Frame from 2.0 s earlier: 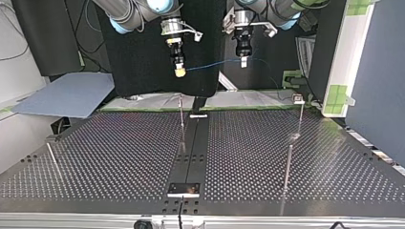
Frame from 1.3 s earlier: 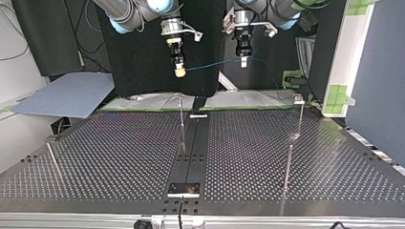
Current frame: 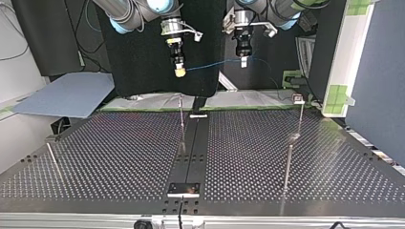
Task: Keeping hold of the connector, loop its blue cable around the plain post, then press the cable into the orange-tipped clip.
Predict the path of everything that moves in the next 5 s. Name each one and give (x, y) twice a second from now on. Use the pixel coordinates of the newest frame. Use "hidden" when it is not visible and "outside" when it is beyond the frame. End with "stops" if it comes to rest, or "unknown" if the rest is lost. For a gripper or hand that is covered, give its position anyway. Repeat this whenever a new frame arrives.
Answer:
blue cable with connector: (237, 61) (237, 61) (237, 61) (237, 61) (237, 61) (237, 60) (236, 60) (236, 59) (236, 59) (237, 62) (238, 74)
robot's left gripper: (244, 66) (244, 66) (244, 66) (244, 66) (244, 66) (243, 65) (243, 63) (243, 63) (243, 63) (250, 66) (256, 79)
robot's right gripper: (181, 73) (181, 73) (181, 73) (181, 73) (181, 73) (181, 73) (181, 73) (182, 66) (183, 60) (183, 66) (184, 78)

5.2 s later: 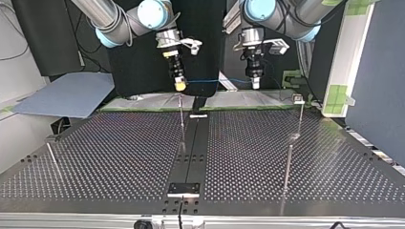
blue cable with connector: (237, 80) (241, 92) (250, 105) (261, 117) (269, 135) (276, 151) (281, 162) (279, 162) (277, 159) (275, 157) (272, 156)
robot's left gripper: (256, 87) (269, 96) (290, 110) (317, 126) (321, 148) (337, 167) (341, 177) (328, 176) (314, 168) (308, 162) (299, 160)
robot's right gripper: (182, 85) (172, 101) (168, 108) (176, 119) (178, 134) (181, 152) (189, 151) (192, 148) (200, 138) (203, 124) (200, 113)

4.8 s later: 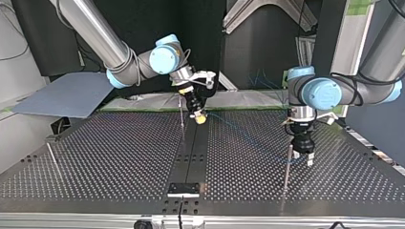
blue cable with connector: (273, 155) (270, 158) (268, 158) (267, 158) (265, 156) (263, 156) (261, 156) (259, 156) (258, 154) (258, 152) (256, 151)
robot's left gripper: (305, 161) (298, 164) (297, 161) (298, 161) (298, 160) (298, 160) (299, 160) (299, 159) (296, 157) stops
robot's right gripper: (202, 117) (199, 106) (198, 94) (192, 85) (182, 78) (176, 70) (175, 68) (174, 72) (170, 73) (162, 74) (157, 66)

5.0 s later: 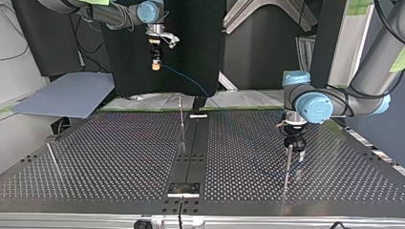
blue cable with connector: (256, 151) (254, 149) (258, 150) (259, 151) (259, 151) (261, 150) (263, 149) stops
robot's left gripper: (296, 157) (295, 157) (295, 157) (296, 157) (297, 156) (302, 149) (303, 149) (309, 150) (310, 145) (302, 140) (311, 131)
robot's right gripper: (157, 66) (148, 76) (159, 78) (161, 83) (161, 86) (162, 86) stops

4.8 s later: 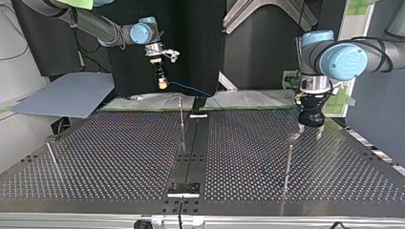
robot's left gripper: (311, 135) (312, 136) (336, 149) (315, 155) (296, 151) (294, 136) (297, 129) (305, 137) (305, 137) (279, 140) (250, 138)

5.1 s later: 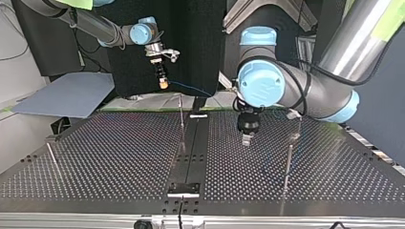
robot's left gripper: (248, 138) (254, 155) (252, 160) (252, 154) (253, 146) (258, 144) (257, 138) (253, 135) (245, 132) (240, 123) (233, 113)

